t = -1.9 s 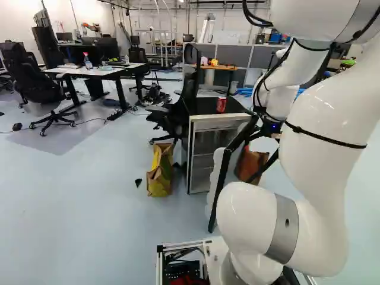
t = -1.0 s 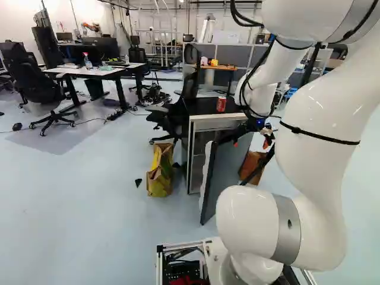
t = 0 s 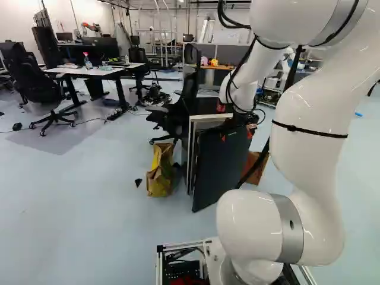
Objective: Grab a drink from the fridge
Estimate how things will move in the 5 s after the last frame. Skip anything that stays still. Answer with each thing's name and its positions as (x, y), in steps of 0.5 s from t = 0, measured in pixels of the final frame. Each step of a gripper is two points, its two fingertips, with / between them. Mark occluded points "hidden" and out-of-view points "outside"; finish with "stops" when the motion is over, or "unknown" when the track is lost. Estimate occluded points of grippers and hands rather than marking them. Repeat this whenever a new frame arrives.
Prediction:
robot's right gripper: (223, 140)/(246, 138) (218, 136)/(240, 133) (216, 134)/(238, 131) (215, 131)/(237, 128) (215, 129)/(236, 126) (215, 128)/(236, 125) (214, 126)/(235, 123) (215, 128)/(237, 126) (217, 130)/(240, 128) (216, 122)/(238, 120) (214, 112)/(236, 110)

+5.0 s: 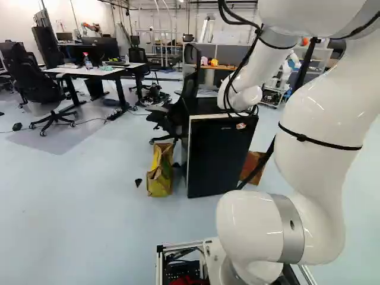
robot's right gripper: (214, 112)/(236, 110) (214, 105)/(236, 104) (215, 102)/(236, 102) (214, 103)/(235, 103) (213, 102)/(233, 102) (212, 103)/(232, 104) (212, 103)/(232, 103) (211, 102)/(231, 102) (211, 102)/(231, 102) (212, 102)/(232, 102) (215, 101)/(228, 101)

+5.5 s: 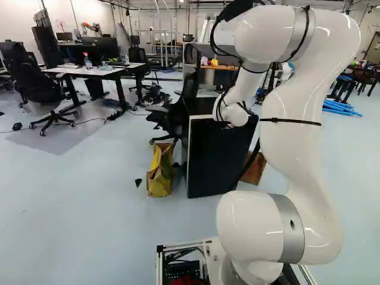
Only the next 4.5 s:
red soda can: hidden hidden hidden hidden hidden hidden (212, 119) (211, 128) (210, 131) (210, 131)
robot's right gripper: (218, 99)/(225, 99) (219, 93)/(226, 93) (218, 93)/(226, 93) (216, 94)/(224, 94) (213, 97)/(221, 97) (209, 105)/(218, 105) (205, 115)/(215, 115) (204, 124)/(214, 123) (203, 128)/(213, 128) (203, 129)/(213, 128)

